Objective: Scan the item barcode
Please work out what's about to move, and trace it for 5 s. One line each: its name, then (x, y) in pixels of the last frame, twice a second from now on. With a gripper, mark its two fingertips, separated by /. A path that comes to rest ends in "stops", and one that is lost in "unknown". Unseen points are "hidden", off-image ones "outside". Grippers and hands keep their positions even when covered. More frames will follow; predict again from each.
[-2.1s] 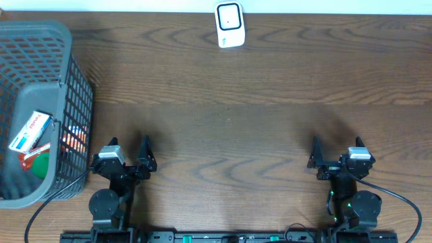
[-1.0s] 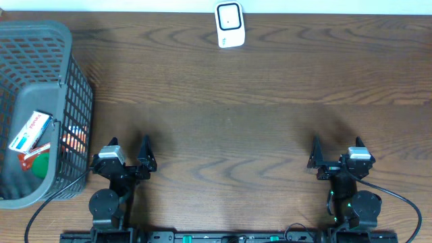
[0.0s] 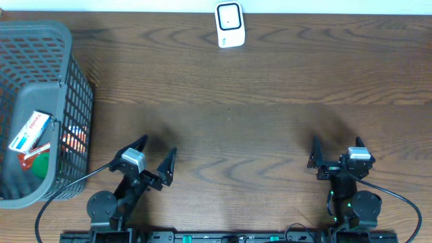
small jar with green lid: (43, 164) (43, 164) hidden (43, 164) (43, 164) (43, 164) hidden hidden hidden hidden (63, 67)
robot's left gripper: (147, 137)/(174, 148) (151, 101)/(178, 115) (141, 66)/(169, 74) outside/(5, 65) (1, 159)/(3, 124) (20, 180)/(28, 149) (38, 182)/(47, 154) (45, 186)/(54, 158) (48, 182)/(54, 162) (18, 140)/(21, 116) (47, 51)/(53, 24)

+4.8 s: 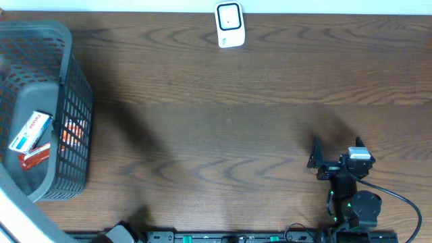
small jar with green lid: (1, 69) (157, 65) (209, 106) hidden (214, 115) stops
small orange packet: (74, 133) (74, 133) (74, 133) (74, 133) hidden (74, 133) (74, 133) (74, 133) hidden hidden (199, 51)
robot's left gripper: outside (157, 61)/(175, 44) (198, 112)/(212, 99) (210, 129)/(219, 104) (171, 93)/(190, 60) outside (35, 138)/(52, 108) (66, 145)/(78, 118) (74, 147)/(81, 128) (28, 116)/(32, 93) (133, 56)/(146, 35)

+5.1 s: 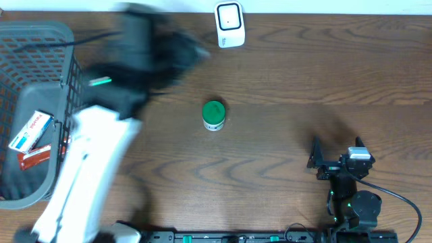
small jar with green lid: (214, 115) (214, 115) (214, 115) (214, 115) (214, 115) (214, 115) (214, 115) (214, 115) (214, 116) (214, 116) (223, 119)
small orange packet: (199, 51) hidden (250, 126) stops
long red snack bar: (50, 151) (50, 151) (50, 151) (50, 151) (50, 151) (55, 151) (58, 150) (55, 113) (66, 40) (156, 90) (191, 120)
robot's left gripper: (178, 62)/(196, 45) (245, 116)/(264, 112) (237, 120)/(266, 118) (30, 59)/(71, 23) (33, 145)/(38, 108) (65, 157)/(67, 126) (67, 158)/(68, 134) (29, 129)/(28, 120) (122, 37)/(126, 30) (193, 103)/(202, 102) (188, 122)/(195, 121)

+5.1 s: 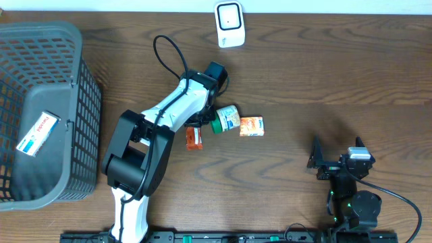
white and blue Panadol box: (38, 134) (38, 134) hidden (38, 134) (38, 134) (38, 134) (38, 134) (40, 134) (25, 107) (43, 31) (112, 68)
robot's left gripper: (188, 122)/(195, 121) (177, 105)/(203, 100) outside/(0, 59) (19, 133)/(21, 98) (39, 132)/(32, 104) (40, 135)/(28, 110) (47, 140)/(36, 117) (45, 135)/(40, 125) (28, 122)/(24, 109) (28, 42)/(24, 24) (140, 85)/(152, 74)

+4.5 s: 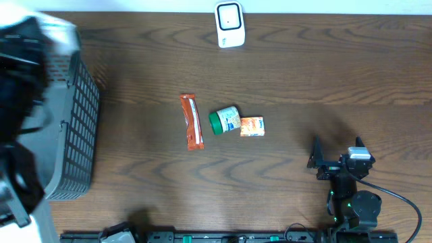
white and blue Panadol box: (44, 26) (117, 71) (163, 108) (167, 126) stops
robot's left gripper: (42, 40)/(40, 23) (141, 86)/(154, 76) (156, 115)/(168, 110) (150, 131)/(177, 122) (129, 102)/(160, 82) (124, 69)/(155, 49) (44, 72)/(83, 43) (32, 97)/(64, 61) (11, 115)/(43, 75) (11, 126)/(47, 86) (12, 127)/(47, 87)
robot's right gripper: (316, 137)/(354, 137) (316, 137)/(354, 137) (316, 137)/(354, 137) (316, 137)/(354, 137) (316, 137)/(354, 137) (316, 137)/(354, 137) (313, 137)/(350, 136) (292, 143)/(323, 140) (255, 126)/(285, 124) (238, 136)/(269, 135) (239, 129)/(270, 129)

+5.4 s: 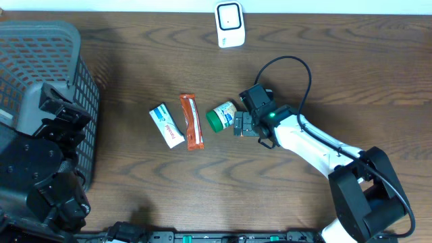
small orange packet: (252, 126) hidden hidden (250, 132) (248, 136) (246, 141) (237, 99) (234, 48) (233, 26) (228, 12) (225, 13)
robot's right gripper: (239, 123)/(269, 125) (239, 125)/(268, 125) (244, 123)/(265, 124) (241, 128)/(259, 129) (244, 136)/(262, 143) (233, 133)/(248, 142) (226, 90)/(240, 93) (231, 42)/(247, 44) (225, 15)/(242, 15) (225, 1)/(243, 0) (220, 9)/(236, 7)

